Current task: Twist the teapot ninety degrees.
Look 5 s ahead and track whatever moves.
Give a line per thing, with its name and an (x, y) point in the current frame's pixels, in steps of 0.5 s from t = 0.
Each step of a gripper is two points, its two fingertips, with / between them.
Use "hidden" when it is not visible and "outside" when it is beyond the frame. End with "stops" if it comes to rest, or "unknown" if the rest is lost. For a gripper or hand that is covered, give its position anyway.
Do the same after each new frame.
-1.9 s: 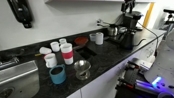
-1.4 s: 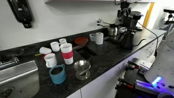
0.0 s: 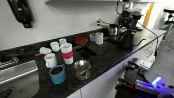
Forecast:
gripper: (128, 28)/(121, 29) (128, 29)/(122, 30) (128, 30)/(121, 31) (126, 31)/(120, 32) (126, 32)/(120, 33) (125, 34)/(119, 35) (126, 35)/(120, 35) (125, 36)/(123, 36) (125, 36)/(123, 36) (126, 35)/(125, 35) (127, 34)/(125, 34)

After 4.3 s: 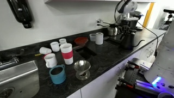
black gooseneck kettle: (128, 41) (128, 41) (124, 41) (123, 41) (121, 41) (119, 41) (118, 42) (116, 42) (113, 41) (109, 40) (108, 42)
gripper: (125, 36)/(124, 36) (127, 35)/(125, 35) (125, 34)/(123, 34) (124, 35)/(121, 34) (124, 35)/(121, 34) (122, 35)/(119, 35) (120, 36)/(118, 36) (120, 36)/(118, 36) (116, 35)/(114, 34) (112, 35)/(111, 34) (112, 37)/(110, 36)

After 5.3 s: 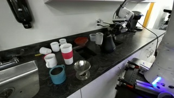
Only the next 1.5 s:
gripper: (112, 38)/(110, 37) (116, 37)/(110, 37) (121, 37)/(112, 36) (121, 37)/(112, 36)

